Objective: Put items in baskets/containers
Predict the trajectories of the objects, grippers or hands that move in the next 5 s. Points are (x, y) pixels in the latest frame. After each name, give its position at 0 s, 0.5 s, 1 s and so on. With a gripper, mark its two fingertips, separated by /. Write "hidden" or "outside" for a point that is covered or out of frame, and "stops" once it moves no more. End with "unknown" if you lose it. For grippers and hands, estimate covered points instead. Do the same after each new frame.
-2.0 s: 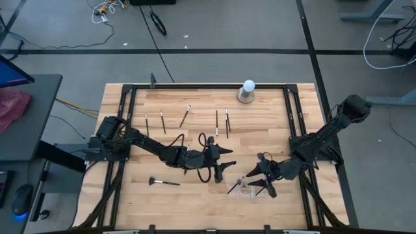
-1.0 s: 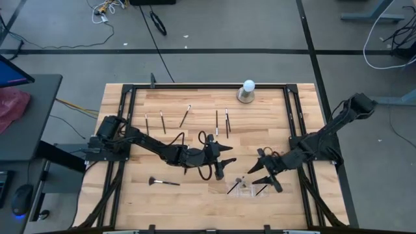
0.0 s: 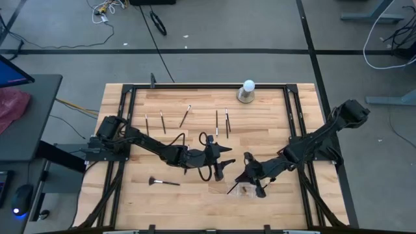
round-headed makeup brush: (242, 185) (248, 180) (251, 179) (251, 180) (250, 181) (250, 183) (250, 185) stops
robot's left gripper: (232, 149)/(235, 159) (232, 149)/(235, 159) (232, 149)/(235, 159) (232, 148)/(235, 158) (231, 148)/(235, 157) (231, 148)/(235, 157) (232, 148)/(235, 157) (231, 148)/(235, 157) (224, 145)/(229, 154) (182, 170)/(188, 174) (171, 189)/(180, 190)
robot's right gripper: (236, 182)/(236, 181) (249, 168)/(249, 168) (251, 166)/(251, 166) (249, 170)/(249, 170) (249, 176)/(249, 174) (251, 181)/(248, 173) (253, 180)/(250, 170) (254, 174)/(253, 168) (256, 172)/(254, 168) stops

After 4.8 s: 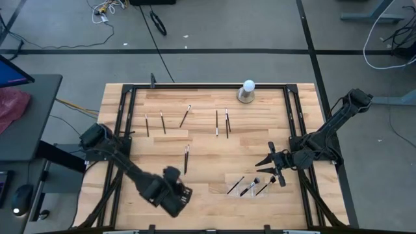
wide angled makeup brush: hidden hidden hidden hidden hidden (155, 173) (156, 172) (156, 172) (157, 172) (157, 173) (166, 178)
robot's left gripper: (176, 185)/(182, 187) (169, 191)/(179, 191) (158, 185)/(164, 186) (158, 188)/(158, 188) (155, 183)/(155, 183) (154, 161)/(154, 161) (156, 168)/(158, 168) (158, 168)/(165, 172) (159, 166)/(165, 169) (160, 167)/(161, 167) (169, 169)/(169, 169)

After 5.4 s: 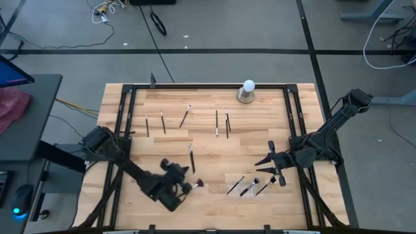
wide angled makeup brush: (188, 190) (188, 190) (188, 190) (188, 189) (188, 188) (190, 183) (207, 177) (220, 171) (230, 167) (232, 168) (238, 175)
thin black makeup brush: (192, 161) (199, 159) (207, 158) (214, 158) (220, 159) (226, 159) (231, 160) (235, 160) (238, 161) stops
thin black makeup brush: (193, 159) (200, 157) (208, 157) (215, 157) (222, 157) (227, 157) (233, 158) (237, 159) (240, 159) (242, 159) (244, 159)
robot's left gripper: (190, 168)/(190, 168) (194, 184)/(197, 192) (188, 188)/(191, 194) (184, 188)/(186, 191) (186, 188)/(186, 188) (189, 181)/(190, 182) (208, 176)/(209, 177) (230, 169)/(230, 170) (230, 167)/(230, 168) (230, 167)/(230, 168) (225, 157)/(226, 166)
robot's right gripper: (256, 170)/(255, 166) (256, 171)/(255, 166) (256, 171)/(255, 166) (256, 170)/(255, 166) (256, 170)/(255, 166) (256, 170)/(255, 166) (257, 171)/(255, 165) (251, 173)/(248, 163) (239, 167)/(238, 161) (238, 165)/(238, 164) (248, 169)/(248, 169)

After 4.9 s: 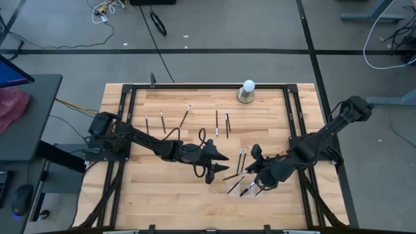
wide angled makeup brush: (238, 174) (238, 177) (239, 180) (239, 183) stops
robot's left gripper: (229, 159)/(230, 168) (210, 147)/(214, 156) (208, 147)/(213, 155) (208, 147)/(213, 155) (208, 146)/(212, 153) (204, 135)/(211, 140) (190, 107)/(199, 111) (185, 112)/(193, 115) (183, 114)/(190, 117) (186, 118)/(189, 119) (188, 120)/(188, 120)
robot's right gripper: (247, 170)/(246, 169) (253, 172)/(253, 172) (245, 179)/(245, 179) (242, 180)/(237, 176) (242, 165)/(237, 158) (259, 159)/(257, 154) (262, 157)/(261, 152) (266, 163)/(264, 158) stops

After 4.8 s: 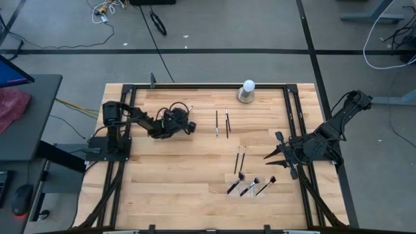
thin black makeup brush: (187, 116) (188, 122) (196, 127) (207, 131) (231, 136) (232, 139) (234, 141) (235, 144) (238, 149) (251, 165) (263, 181)
robot's left gripper: (187, 119)/(187, 119) (191, 122)/(191, 123) (198, 126)/(198, 126) (210, 131)/(210, 131) (230, 138)/(231, 138) (234, 142)/(235, 143) (234, 142)/(235, 143) (234, 142)/(234, 144) (233, 142)/(235, 151) stops
robot's right gripper: (266, 164)/(264, 159) (266, 164)/(264, 159) (263, 167)/(261, 163) (262, 167)/(261, 163) (248, 158)/(247, 151) (247, 144)/(246, 136) (240, 144)/(239, 138) (239, 141)/(239, 141) (249, 145)/(249, 145) (273, 174)/(273, 174) (268, 180)/(268, 180)

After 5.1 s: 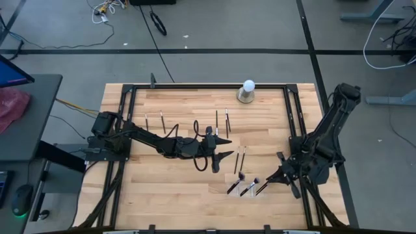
robot's left gripper: (232, 142)/(234, 151) (232, 142)/(234, 151) (232, 142)/(234, 151) (232, 142)/(234, 152) (213, 131)/(219, 136) (215, 124)/(222, 128) (216, 124)/(222, 127) (217, 128)/(219, 130) (211, 138)/(213, 139) (205, 146)/(207, 149) (204, 139)/(209, 146)
robot's right gripper: (267, 182)/(267, 181) (266, 183)/(265, 182) (265, 182)/(264, 178) (271, 186)/(266, 177) (271, 176)/(268, 167) (269, 174)/(266, 166) stops

